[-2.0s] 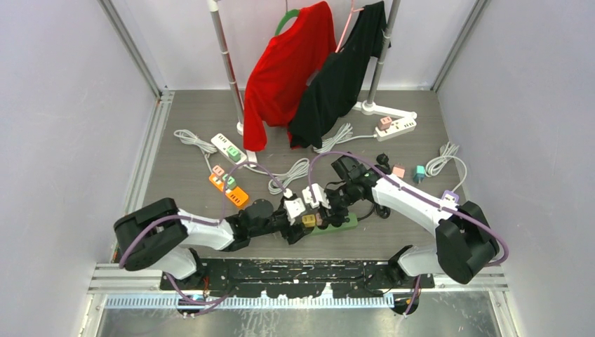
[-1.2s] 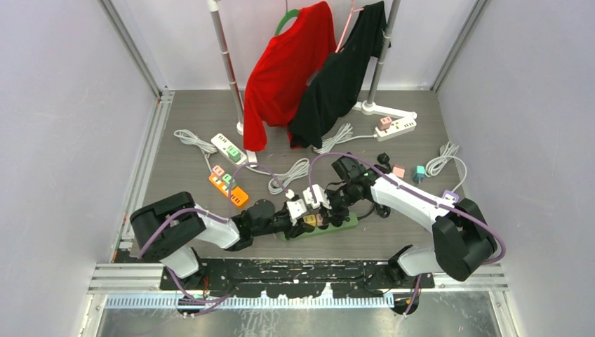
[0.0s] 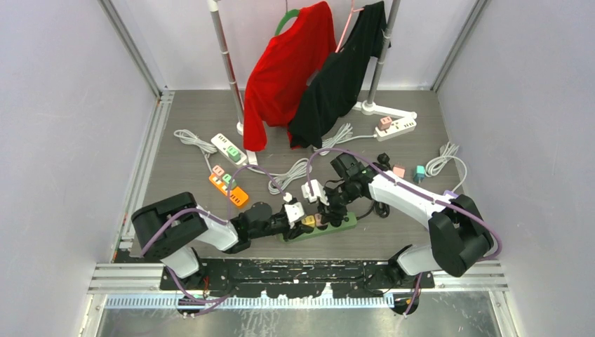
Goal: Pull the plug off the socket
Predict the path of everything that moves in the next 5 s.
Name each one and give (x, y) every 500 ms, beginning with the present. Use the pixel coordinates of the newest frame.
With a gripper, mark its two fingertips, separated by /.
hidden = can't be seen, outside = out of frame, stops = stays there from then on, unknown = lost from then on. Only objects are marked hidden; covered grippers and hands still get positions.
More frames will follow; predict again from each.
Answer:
green power strip: (320, 227) (320, 227) (321, 227) (322, 227) (324, 227) stops
pink cube plug: (321, 220) (321, 220) (322, 220) (323, 220) (325, 219) (326, 217) (325, 217) (326, 220) (328, 221) (332, 216) (333, 211)
robot's left gripper: (309, 218)/(311, 225) (310, 219)/(312, 226) (311, 217)/(314, 224) (312, 219)/(314, 226) (313, 219)/(315, 226) (315, 218)/(317, 225) (314, 217)/(316, 223) (315, 218)/(317, 225) stops

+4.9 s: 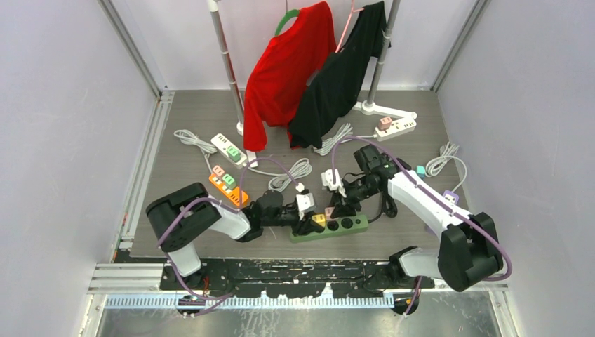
pink cube plug: (330, 213) (339, 206) (379, 195) (401, 194) (417, 195) (423, 194) stops
robot's left gripper: (320, 219)/(321, 226) (312, 214)/(317, 229) (302, 201)/(312, 224) (283, 177)/(298, 204) (255, 195)/(268, 222) (251, 192)/(266, 217) (251, 192)/(266, 217) (263, 193)/(276, 219) (275, 201)/(289, 222) (277, 206)/(291, 225) (284, 209)/(295, 233)
robot's right gripper: (330, 217)/(328, 209) (339, 209)/(338, 201) (373, 191)/(377, 184) (403, 190)/(410, 186) (413, 192)/(422, 189) (409, 195)/(429, 188) (389, 190)/(406, 180) (363, 213)/(365, 185) (342, 217)/(336, 190) (321, 223)/(318, 198) (316, 230)/(311, 210)

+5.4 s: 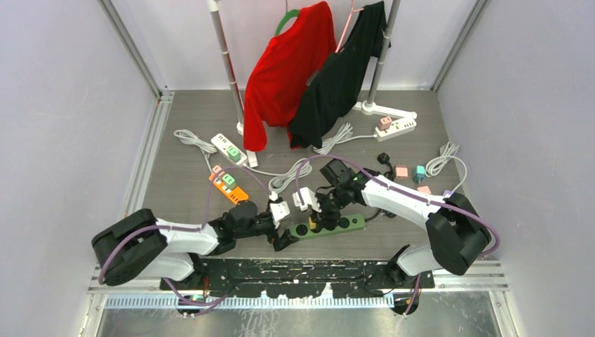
yellow cube plug: (315, 222) (316, 223) (316, 223) (316, 222) (318, 220) (316, 217) (315, 216) (315, 215) (315, 214) (317, 214) (320, 209)
robot's left gripper: (291, 214)/(299, 238) (300, 221)/(305, 239) (303, 226)/(307, 238) (304, 225)/(307, 237) (304, 223)/(308, 235) (303, 222)/(307, 233) stops
robot's right gripper: (317, 228)/(313, 218) (317, 228)/(315, 220) (317, 227)/(315, 219) (317, 226)/(315, 218) (319, 223)/(317, 215) (314, 222)/(313, 214) (319, 221)/(317, 213) (314, 218)/(314, 210) (317, 221)/(315, 213) (315, 216)/(314, 209) (324, 226)/(321, 218)

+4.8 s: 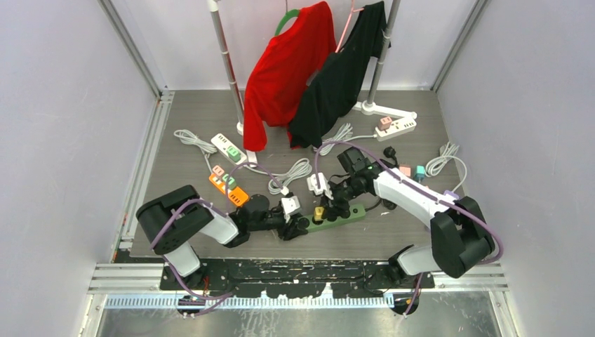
yellow cube plug: (320, 213) (320, 204) (318, 194) (316, 185) hidden hidden hidden hidden (198, 180) stops
robot's left gripper: (302, 218)/(307, 229) (295, 214)/(302, 228) (288, 194)/(302, 213) (287, 185)/(308, 197) (298, 183)/(318, 192) (309, 184)/(319, 189) (301, 188)/(311, 194) (254, 182)/(265, 183) (204, 174)/(212, 167) (201, 185)/(206, 176) (192, 188)/(204, 168)
robot's right gripper: (322, 217)/(320, 209) (321, 208)/(319, 202) (318, 186)/(319, 183) (315, 183)/(317, 183) (314, 183)/(317, 184) (314, 182)/(316, 183) (313, 182)/(319, 184) (315, 186)/(322, 185) stops

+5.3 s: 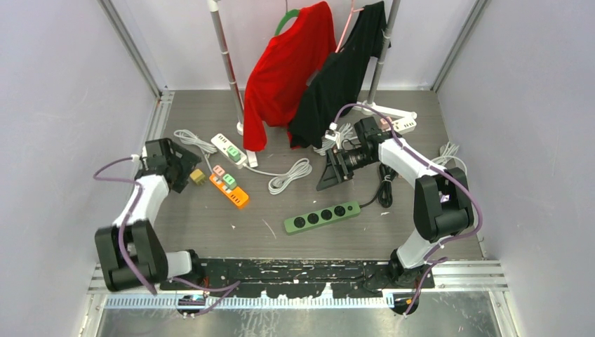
green power strip: (323, 217) (323, 217) (323, 217) (323, 217) (323, 217) (323, 217) (322, 217) (321, 217) (307, 215) (278, 209) (255, 196)
robot's left gripper: (187, 181)/(199, 161) (214, 171)/(226, 160) (262, 189)/(274, 195) (288, 202)/(305, 219) (299, 199)/(315, 218) (317, 206)/(326, 226) (319, 209)/(326, 224) (323, 211)/(328, 223) (308, 211)/(314, 222) (279, 203)/(288, 213) (257, 185)/(268, 196)
robot's right gripper: (317, 189)/(324, 186) (329, 192)/(333, 181) (348, 189)/(352, 173) stops

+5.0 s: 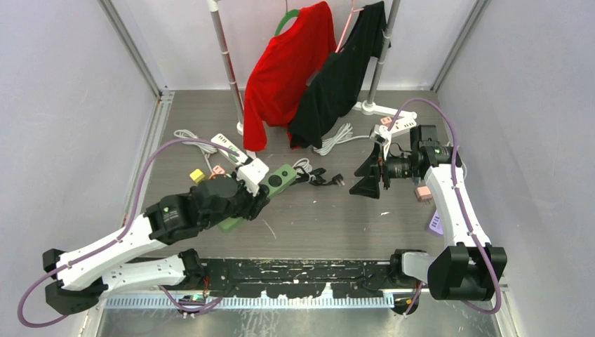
green power strip: (257, 198) (237, 172) (203, 143) (195, 149) (188, 156) (182, 162) (176, 169) (175, 174) (173, 179) stops
robot's left gripper: (258, 187)/(269, 198) (235, 160)/(249, 169) (195, 133)/(212, 136) (166, 131)/(180, 127) (174, 151)/(185, 144) (179, 164)/(189, 158) (171, 170)/(184, 163) (164, 179)/(187, 165) (180, 166)/(200, 148) (201, 177)/(224, 160) (208, 173)/(225, 162)

